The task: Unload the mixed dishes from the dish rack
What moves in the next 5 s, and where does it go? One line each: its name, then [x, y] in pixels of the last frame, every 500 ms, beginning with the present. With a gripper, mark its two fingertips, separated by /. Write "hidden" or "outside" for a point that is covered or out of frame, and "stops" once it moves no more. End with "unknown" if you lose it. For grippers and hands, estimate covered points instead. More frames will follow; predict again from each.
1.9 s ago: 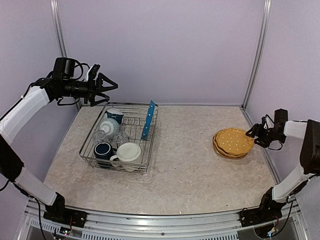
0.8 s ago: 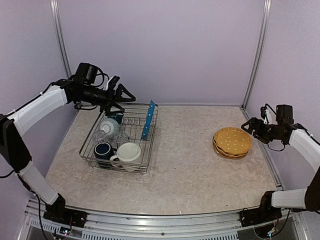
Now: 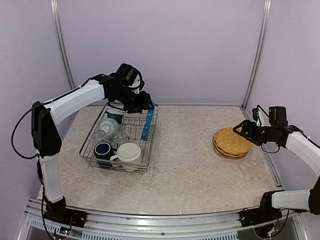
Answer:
blue polka-dot plate: [148, 120] [148, 120] [148, 120] [147, 120] [146, 120] [146, 118] [150, 112] [153, 106] hidden [193, 93] [196, 100]
robot's left gripper: [142, 111]/[153, 108] [149, 113]/[156, 112] [151, 115]/[157, 114] [149, 112]/[153, 112] [148, 112]/[151, 111] [149, 109]/[152, 108] [147, 102]/[151, 101] [157, 99]/[160, 99] [165, 100]/[168, 103] [190, 105]/[191, 109] [197, 116]/[198, 120]
robot's right gripper: [234, 129]/[245, 136] [233, 129]/[244, 136] [230, 130]/[241, 137] [228, 131]/[239, 137] [225, 128]/[236, 134] [219, 128]/[231, 134] [214, 126]/[225, 133] [211, 123]/[222, 131] [209, 103]/[216, 115] [208, 89]/[214, 103] [206, 96]/[213, 107]

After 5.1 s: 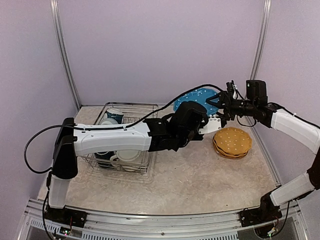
blue polka-dot plate: [197, 103] [209, 109] [221, 118] [234, 130] [236, 137] stops
robot's left gripper: [199, 116]/[200, 120] [190, 113]/[196, 133] [144, 76]/[164, 91] [115, 79]/[134, 86] [118, 83]/[136, 90] [121, 87]/[140, 96] [124, 88]/[142, 99] [121, 87]/[141, 96] [117, 89]/[138, 96] [107, 102]/[128, 102] [103, 125]/[122, 120]
robot's right gripper: [206, 101]/[211, 109] [211, 114]/[212, 117] [233, 119]/[234, 122] [245, 133]/[246, 135] [246, 138]/[248, 140] [246, 136]/[248, 139] [247, 136]/[253, 142] [245, 135]/[252, 142] [244, 135]/[252, 142] [245, 129]/[259, 136] [231, 129]/[246, 134]

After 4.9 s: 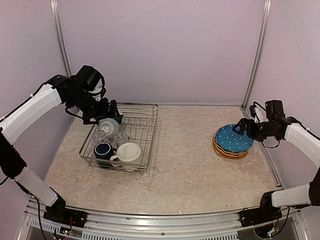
clear drinking glass: [121, 140] [121, 140] [121, 140] [125, 125] [132, 113] [150, 108] [163, 109] [171, 117] [190, 131] [229, 167] [238, 170]
robot's left gripper: [100, 122]/[120, 117] [110, 137]/[129, 135] [117, 141]/[131, 142] [116, 135]/[130, 135] [123, 108]/[134, 102] [145, 110]/[148, 98] [159, 112]/[161, 100] [165, 119]/[168, 105] [142, 117]/[151, 102] [122, 111]/[132, 99] [113, 113]/[126, 102]
robot's right gripper: [233, 129]/[247, 134] [230, 128]/[244, 133] [228, 128]/[242, 133] [225, 129]/[239, 134] [209, 130]/[222, 135] [174, 118]/[180, 124] [173, 108]/[174, 112] [176, 112]/[176, 113] [187, 125]/[188, 125] [222, 164]/[222, 164] [231, 168]/[232, 168]

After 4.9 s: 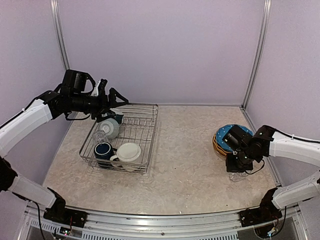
clear drinking glass: [100, 137] [100, 137] [100, 137] [100, 137] [100, 137] [100, 134] [111, 117] [143, 119] [166, 120] [165, 119] [168, 123]
robot's left gripper: [115, 113]/[127, 102] [96, 123]/[113, 114] [89, 134]/[108, 129] [91, 139]/[110, 135] [94, 139]/[108, 137] [93, 135]/[107, 133] [100, 117]/[112, 110] [137, 119]/[141, 106] [163, 122]/[165, 110] [166, 123]/[167, 110] [163, 122]/[164, 109]
robot's right gripper: [231, 169]/[232, 169] [226, 168]/[233, 168] [216, 154]/[233, 154] [212, 145]/[231, 147] [220, 126]/[237, 132] [214, 127]/[230, 132] [203, 128]/[218, 134] [168, 129]/[178, 134] [169, 122]/[176, 126] [174, 122]/[183, 127] [170, 123]/[177, 125]

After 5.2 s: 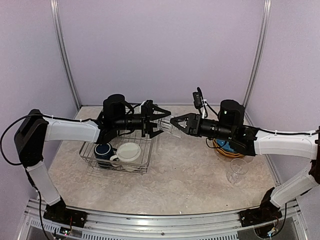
clear drinking glass: [173, 125] [186, 126] [218, 140] [240, 155] [243, 162] [242, 166] stops
robot's left gripper: [168, 127]/[170, 114] [165, 128]/[169, 111] [152, 126]/[161, 112] [155, 129]/[165, 116] [151, 129]/[162, 116] [152, 130]/[163, 117] [142, 131]/[155, 120] [104, 126]/[122, 119] [97, 130]/[116, 125] [97, 144]/[117, 141] [97, 149]/[116, 147]
robot's right gripper: [171, 121]/[174, 123] [182, 122]/[182, 122] [215, 137]/[216, 137] [242, 159]/[243, 159] [237, 162]/[238, 162] [235, 165]/[238, 165] [226, 159]/[240, 157] [218, 141]/[234, 141] [214, 139]/[231, 138] [212, 138]/[229, 138] [208, 140]/[224, 139]

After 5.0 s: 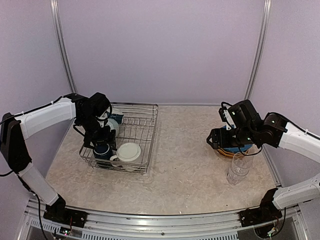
navy blue mug: [103, 153] [103, 153] [103, 153] [103, 153] [104, 148] [109, 127] [132, 116] [165, 115] [180, 119] [189, 127] [198, 134]
robot's left gripper: [97, 149]/[115, 147] [91, 146]/[111, 143] [93, 152]/[113, 150] [95, 154]/[113, 153] [94, 151]/[112, 151] [93, 129]/[109, 123] [125, 123]/[132, 107] [160, 124]/[164, 107] [177, 129]/[178, 111] [170, 132]/[173, 113] [136, 121]/[147, 109]
robot's right gripper: [208, 140]/[224, 139] [206, 139]/[222, 138] [205, 140]/[222, 140] [205, 140]/[221, 140] [204, 140]/[220, 139] [201, 138]/[217, 138] [182, 133]/[196, 135] [174, 117]/[181, 120] [180, 119]/[182, 121] [184, 123]/[184, 124] [200, 141]/[201, 141]

